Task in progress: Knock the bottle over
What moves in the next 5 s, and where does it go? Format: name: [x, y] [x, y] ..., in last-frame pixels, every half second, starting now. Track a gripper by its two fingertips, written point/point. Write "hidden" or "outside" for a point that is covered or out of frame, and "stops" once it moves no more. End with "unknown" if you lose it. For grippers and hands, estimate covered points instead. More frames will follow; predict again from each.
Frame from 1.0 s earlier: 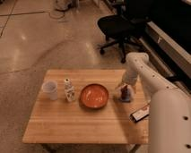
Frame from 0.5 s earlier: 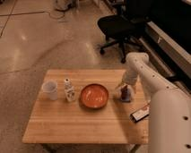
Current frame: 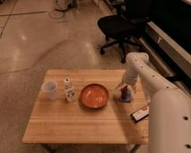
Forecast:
robot's right gripper: [131, 94]/[114, 90] [131, 94]/[114, 90] [131, 94]/[114, 90] [131, 94]/[114, 90] [129, 91]/[112, 88] [124, 90]/[106, 89] [116, 96]/[97, 100] [101, 100]/[81, 107] [87, 94]/[68, 102] [84, 85]/[65, 91] [84, 78]/[66, 84]

